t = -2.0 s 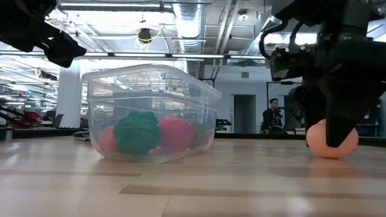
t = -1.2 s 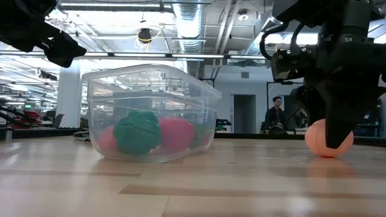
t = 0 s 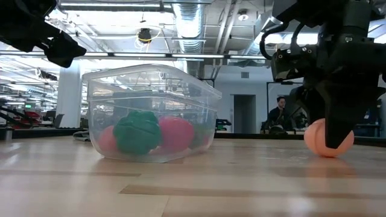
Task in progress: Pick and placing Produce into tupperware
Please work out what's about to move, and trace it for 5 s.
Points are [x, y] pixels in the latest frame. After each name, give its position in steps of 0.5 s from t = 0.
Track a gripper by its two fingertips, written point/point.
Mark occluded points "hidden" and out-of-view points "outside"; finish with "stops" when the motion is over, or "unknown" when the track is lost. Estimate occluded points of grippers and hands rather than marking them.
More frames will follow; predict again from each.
orange toy peach: [329, 138] [302, 83] [276, 27] [227, 16] [184, 57] [173, 73] [173, 78] [186, 107] [195, 110] stops
robot's right gripper: [329, 147]/[314, 147] [314, 113]/[300, 121] [274, 16]/[258, 43] [220, 3]/[212, 23] [175, 53]/[175, 64] [161, 76]/[162, 84] [165, 75]/[163, 85] [164, 71]/[162, 84] [192, 64]/[192, 68] [208, 95]/[204, 94] [203, 113]/[197, 112]

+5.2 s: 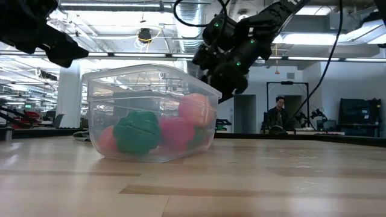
robot's left gripper: [87, 53]/[65, 38] [92, 58]/[76, 47] [100, 73]/[96, 72] [122, 91]/[116, 92] [144, 108]/[136, 108] [168, 123]/[161, 123] [172, 123]/[166, 121] [172, 124]/[168, 121] [175, 121]/[171, 118] [184, 136]/[180, 133] [178, 141]/[174, 140]
robot's right gripper: [196, 112]/[191, 111] [192, 105]/[186, 106] [212, 90]/[204, 98] [218, 43]/[209, 59] outside outside outside outside outside stops

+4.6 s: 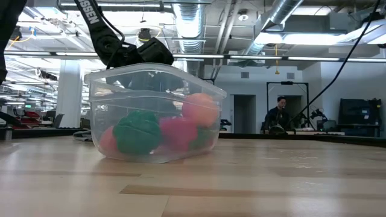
toy carrot bunch: hidden hidden hidden hidden [167, 108] [162, 81] [162, 54] [162, 46] [163, 55] [162, 88] [160, 107]
robot's left gripper: [184, 136]/[180, 133] [178, 141]/[174, 140] [178, 141]/[175, 140] [177, 135]/[175, 134] [176, 113]/[173, 112] [170, 83]/[165, 78] [172, 59]/[162, 51] [173, 40]/[160, 24] [175, 71]/[162, 58] [180, 67]/[162, 49] [186, 71]/[170, 58]

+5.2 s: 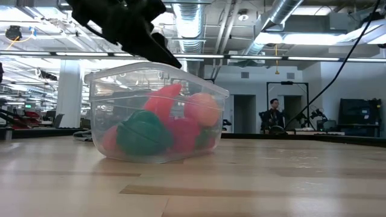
bright green toy vegetable: hidden hidden hidden hidden hidden hidden hidden hidden hidden [177, 103] [180, 72]
robot's left gripper: [181, 67]/[172, 62] [171, 82]/[167, 86] [168, 116]/[161, 123] [181, 116]/[172, 122] [183, 129]/[174, 132] [184, 131]/[174, 134] [183, 136]/[174, 139] [181, 137]/[175, 138] [181, 126]/[176, 126] [181, 107]/[174, 104] [179, 90]/[173, 85]

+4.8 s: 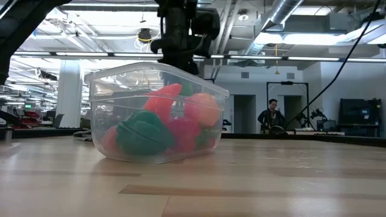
bright green toy vegetable: [180, 89] [179, 53] [177, 17] [164, 6] [153, 7] [148, 22] [147, 35] [149, 45] [159, 59] [168, 71] [164, 92]
robot's left gripper: [181, 97]/[175, 93] [179, 72]/[173, 67] [181, 28]/[173, 17] [171, 23]/[159, 8] [162, 12]/outside [160, 35]/[142, 20] [160, 48]/[142, 34] [161, 54]/[143, 41] [171, 73]/[158, 64] [182, 79]/[174, 73] [181, 84]/[172, 79]

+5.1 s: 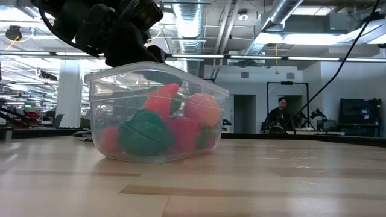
robot's left gripper: [182, 83]/[171, 78] [194, 53]/[188, 46] [181, 47]/[186, 53] [172, 1]/outside outside [125, 8]/outside [103, 20]/[96, 7] [104, 31]/[96, 19] [105, 43]/[95, 32] [105, 50]/[95, 41] [105, 55]/[96, 46]
robot's right gripper: outside outside outside outside outside outside [301, 3]/[289, 21] [303, 25]/[291, 41] [309, 39]/[295, 54] [314, 46]/[297, 60] [307, 65]/[294, 75]

